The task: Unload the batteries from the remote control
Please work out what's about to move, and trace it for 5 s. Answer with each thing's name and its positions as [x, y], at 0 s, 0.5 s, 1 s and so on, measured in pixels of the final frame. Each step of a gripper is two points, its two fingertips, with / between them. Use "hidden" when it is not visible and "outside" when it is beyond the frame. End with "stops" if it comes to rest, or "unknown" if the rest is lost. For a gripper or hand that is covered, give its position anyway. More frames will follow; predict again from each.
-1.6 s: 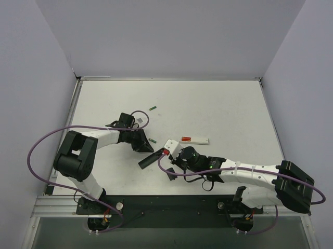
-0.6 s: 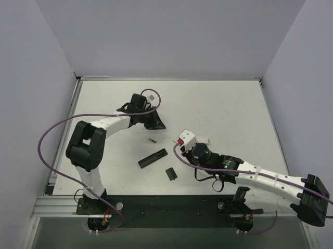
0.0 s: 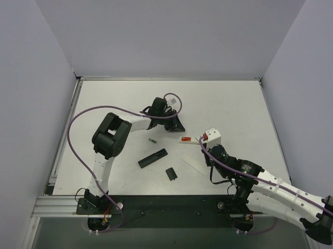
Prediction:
white remote control: [194, 141] [194, 140] [193, 140] [193, 141] [193, 141] [193, 141] [192, 141] [192, 140] [189, 136] [187, 134] [186, 133]
red battery: [186, 138] [187, 142] [189, 145] [190, 146] [190, 147] [190, 147] [191, 147] [191, 147] [190, 142] [189, 139] [189, 138]
red battery: [186, 140] [188, 143] [191, 146] [193, 147] [193, 147] [193, 147] [193, 147] [193, 147] [192, 142] [191, 138] [191, 137]
thin clear-handled screwdriver: [203, 146] [205, 146] [206, 146] [206, 143] [205, 142] [203, 142] [202, 141] [201, 140] [202, 141] [202, 139] [200, 134]
robot's left gripper: [184, 130]/[185, 130] [184, 140]/[184, 140] [184, 149]/[185, 148] [187, 136]/[188, 136] [187, 138]/[188, 137] [187, 139]/[188, 138] [187, 141]/[188, 141] [187, 143]/[188, 142] [187, 142]/[188, 142] [186, 143]/[187, 142] [179, 134]/[180, 133]
robot's right gripper: [204, 151]/[207, 150] [206, 153]/[208, 152] [206, 149]/[209, 148] [205, 143]/[207, 142] [203, 145]/[204, 144] [203, 144]/[204, 143] [202, 142]/[203, 141] [199, 143]/[201, 142] [201, 144]/[202, 143] [201, 149]/[203, 148] [202, 144]/[204, 144]

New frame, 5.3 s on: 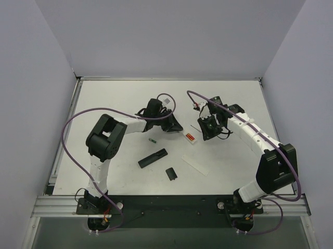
thin clear-handled screwdriver: [200, 131] [202, 136] [203, 141] [200, 144] [198, 138] [197, 139] [194, 137] [187, 130] [183, 128] stops
robot's right gripper: [205, 139]/[207, 138] [207, 143]/[209, 142] [207, 147]/[208, 146] [205, 151]/[206, 150] [203, 145]/[204, 143] [201, 144]/[203, 143] [199, 144]/[200, 143] [188, 138]/[190, 138] [187, 137]/[189, 136] [188, 137]/[194, 128] [187, 134]/[191, 127]

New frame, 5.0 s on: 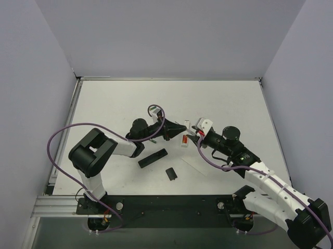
thin clear-handled screwdriver: [185, 128] [185, 128] [188, 130] [194, 131] [197, 134] [197, 137] [196, 137] [195, 136] [194, 138] [194, 137] [194, 135]
robot's left gripper: [186, 127]/[186, 127] [186, 127]/[186, 127] [186, 131]/[185, 126] [179, 137]/[181, 133] [175, 129]/[177, 126] [176, 135]/[178, 132] [179, 136]/[181, 134] stops
robot's right gripper: [187, 134]/[191, 127] [187, 131]/[189, 127] [187, 130]/[188, 128] [198, 128]/[200, 126] [196, 135]/[197, 133] [193, 137]/[194, 135] [193, 139]/[193, 137] [193, 138]/[193, 136] [194, 138]/[194, 137] [193, 137]/[194, 135] [191, 135]/[192, 133]

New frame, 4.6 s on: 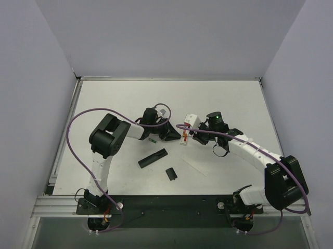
red battery: [184, 133] [184, 133] [185, 132] [185, 132] [185, 132] [181, 132] [173, 135] [173, 134] [173, 134] hidden hidden
thin clear-handled screwdriver: [194, 137] [194, 134] [194, 131] [196, 129] [195, 129] [194, 131] [193, 132] [194, 133] [194, 134] stops
robot's left gripper: [179, 138]/[181, 136] [179, 138]/[180, 136] [179, 138]/[181, 136] [181, 139]/[182, 138] [175, 136]/[177, 135] [173, 134]/[174, 133] [171, 134]/[172, 133] [172, 133]/[174, 132] [181, 133]/[183, 131] [182, 137]/[183, 136] [182, 136]/[184, 135]
robot's right gripper: [193, 137]/[194, 135] [190, 134]/[191, 133] [191, 131]/[192, 129] [197, 129]/[198, 128] [196, 131]/[197, 129] [192, 133]/[193, 131] [191, 133]/[192, 131] [194, 134]/[195, 132] [196, 138]/[197, 136] stops

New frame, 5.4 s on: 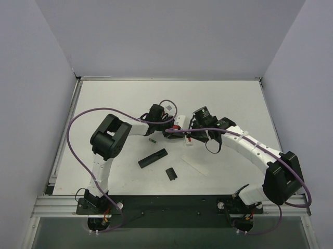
red battery: [189, 137] [189, 137] [187, 136] [187, 136] [187, 135] [187, 135] [186, 135] [186, 136] [184, 135] [181, 134] [178, 133]

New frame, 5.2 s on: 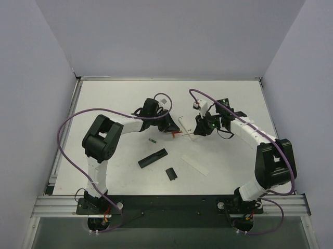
thin clear-handled screwdriver: [194, 133] [186, 137] [177, 149] [176, 152] [175, 152] [175, 150] [175, 150] [174, 149] [174, 149] [173, 147] [173, 144]
robot's left gripper: [178, 130]/[179, 129] [160, 126]/[161, 125] [147, 148]/[148, 148] [149, 154]/[150, 153] [150, 154]/[151, 153] [149, 158]/[150, 157] [149, 158]/[150, 158] [149, 158]/[150, 158] [149, 158]/[150, 158] [149, 158]/[150, 158] [151, 153]/[152, 153]
robot's right gripper: [194, 133]/[195, 131] [185, 137]/[186, 135] [178, 150]/[179, 149] [175, 152]/[176, 150] [174, 151]/[175, 150] [173, 149]/[174, 147] [173, 149]/[174, 148] [173, 150]/[174, 149] [172, 149]/[173, 148] [171, 146]/[173, 144] [173, 142]/[175, 141]

